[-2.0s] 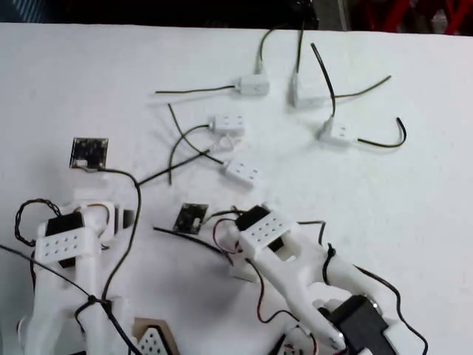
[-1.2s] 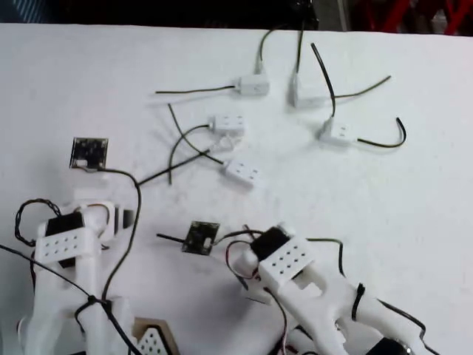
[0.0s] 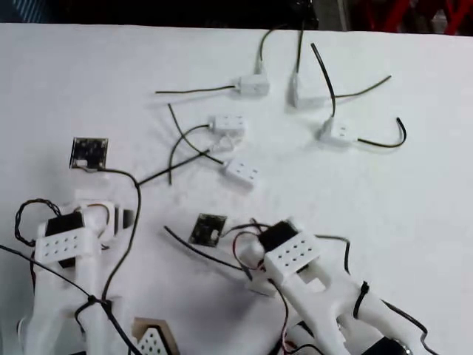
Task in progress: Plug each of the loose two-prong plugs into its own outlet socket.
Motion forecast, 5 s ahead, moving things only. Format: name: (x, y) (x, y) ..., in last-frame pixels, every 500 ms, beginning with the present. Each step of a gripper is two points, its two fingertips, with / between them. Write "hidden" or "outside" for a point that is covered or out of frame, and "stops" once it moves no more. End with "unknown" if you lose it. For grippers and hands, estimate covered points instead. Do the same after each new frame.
white plug with black cord: (256, 275) hidden (269, 191) (251, 192) (240, 193) (242, 196) (244, 199) (261, 191) (289, 175) (306, 165) (306, 167)
left gripper: (95, 214)/(132, 217) (98, 191)/(138, 196) (146, 177)/(186, 190) (169, 168)/(210, 182) (188, 163)/(228, 179) (199, 167)/(235, 184) (208, 172)/(241, 188) (206, 165)/(234, 178) (197, 150)/(220, 160) (195, 140)/(214, 148) (190, 142)/(205, 147)
right gripper: (251, 280)/(261, 268) (251, 227)/(263, 217) (263, 197)/(278, 191) (244, 196)/(260, 190) (233, 197)/(250, 191) (234, 199)/(251, 194) (234, 199)/(252, 195) (252, 188)/(269, 187) (280, 170)/(298, 174) (297, 159)/(315, 167) (297, 161)/(314, 169)

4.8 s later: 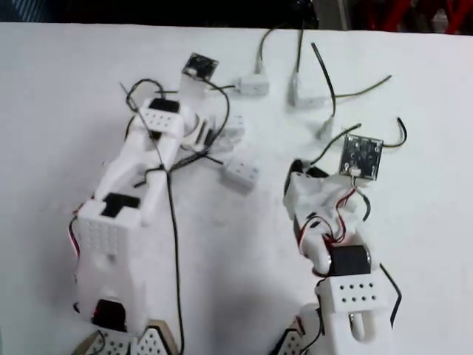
white plug with black cord: (306, 167) (306, 167) (294, 166) (281, 165) (260, 160) (252, 157) (255, 159) (259, 163) (262, 164) (265, 163) hidden
white outlet socket with black cord: (241, 173) (239, 173) (239, 172) (239, 172) (239, 172) (240, 171) (241, 173) (242, 175) (245, 176) (280, 161) (336, 144)
left gripper: (194, 138)/(210, 144) (183, 149)/(198, 152) (169, 165)/(182, 169) (156, 180)/(166, 186) (141, 197)/(150, 202) (135, 204)/(143, 209) stops
right gripper: (297, 161)/(314, 169) (297, 161)/(314, 169) (285, 161)/(302, 167) (272, 161)/(291, 165) (252, 159)/(269, 160) (244, 158)/(260, 157) (248, 161)/(263, 159) (251, 166)/(267, 163) (255, 166)/(271, 163) (290, 154)/(306, 153) (345, 141)/(361, 143)

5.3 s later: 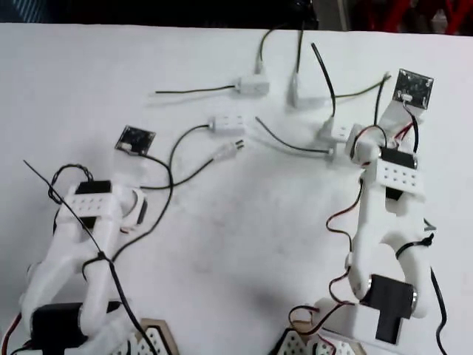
white plug with black cord: (227, 151) (227, 151) (227, 151) hidden hidden (231, 160) (235, 155) (255, 183) (254, 193) (253, 195) (255, 197)
right gripper: (353, 147)/(370, 150) (280, 160)/(298, 151) (232, 163)/(241, 145) (223, 156)/(225, 138) (224, 158)/(224, 142) (227, 164)/(226, 150) (234, 162)/(234, 148) (249, 188)/(255, 176) (249, 198)/(257, 186) (248, 201)/(256, 189) (250, 203)/(258, 191)

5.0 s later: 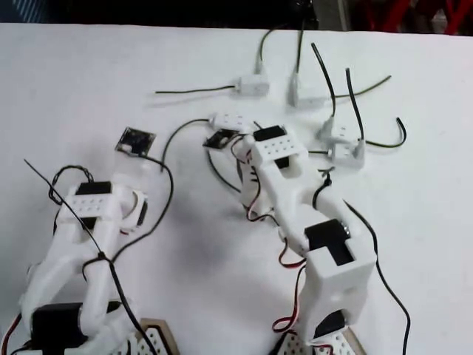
white plug with black cord: (255, 197) (255, 194) (255, 190) hidden hidden hidden hidden hidden (290, 180) stops
left gripper: (135, 207)/(144, 212) (133, 196)/(148, 200) (132, 186)/(151, 189) (148, 178)/(170, 183) (176, 182)/(197, 194) (195, 193)/(212, 211) (181, 183)/(198, 195) (169, 167)/(186, 175) (177, 141)/(193, 151) (188, 128)/(203, 141) (189, 124)/(204, 134)
right gripper: (250, 203)/(258, 191) (249, 200)/(259, 188) (248, 197)/(260, 185) (233, 206)/(246, 194) (220, 216)/(233, 203) (222, 216)/(235, 204) (234, 205)/(249, 195) (254, 190)/(270, 185) (280, 174)/(297, 177) stops

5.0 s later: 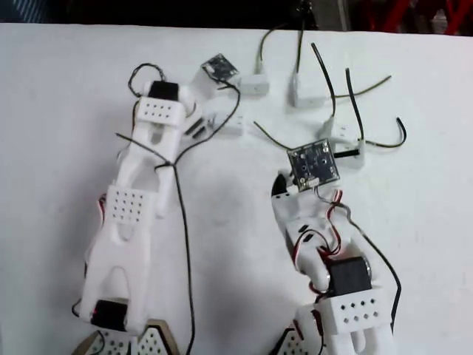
white plug with black cord: (290, 180) (290, 180) (290, 180) (290, 180) (290, 180) (282, 180) (257, 183) hidden hidden hidden hidden
white outlet socket with black cord: (227, 123) (225, 126) (220, 136) (214, 149) (208, 172) (206, 181) stops
left gripper: (189, 124)/(204, 134) (183, 125)/(194, 136) (182, 132)/(192, 140) (179, 145)/(189, 153) (175, 175)/(186, 182) (164, 192)/(183, 200) (125, 197)/(160, 204) (114, 206)/(150, 213) (108, 212)/(143, 217) stops
right gripper: (281, 175)/(298, 177) (281, 175)/(298, 177) (281, 175)/(298, 177) (281, 175)/(298, 177) (280, 175)/(297, 177) (272, 177)/(289, 177) (243, 184)/(259, 177) (219, 180)/(233, 172) (207, 178)/(221, 169) (212, 178)/(225, 169) (212, 180)/(225, 171)

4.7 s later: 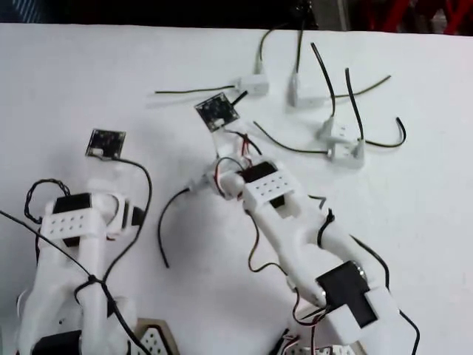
white outlet socket with black cord: (206, 181) (207, 184) (220, 177) (275, 140) (288, 131) stops
left gripper: (108, 212)/(143, 217) (108, 212)/(143, 217) (108, 212)/(143, 217) (108, 212)/(143, 217) (108, 212)/(140, 217) (109, 212)/(127, 216) (117, 217)/(133, 221) (128, 229)/(143, 234) (137, 242)/(150, 247) (140, 250)/(153, 255) (140, 250)/(153, 255)
right gripper: (212, 178)/(225, 169) (212, 181)/(225, 172) (224, 174)/(237, 165) (281, 135)/(296, 130) (297, 121)/(319, 117) (306, 144)/(326, 140) (296, 198)/(314, 194) (293, 219)/(308, 216) (290, 228)/(303, 227) (291, 248)/(303, 246) (291, 248)/(303, 246)

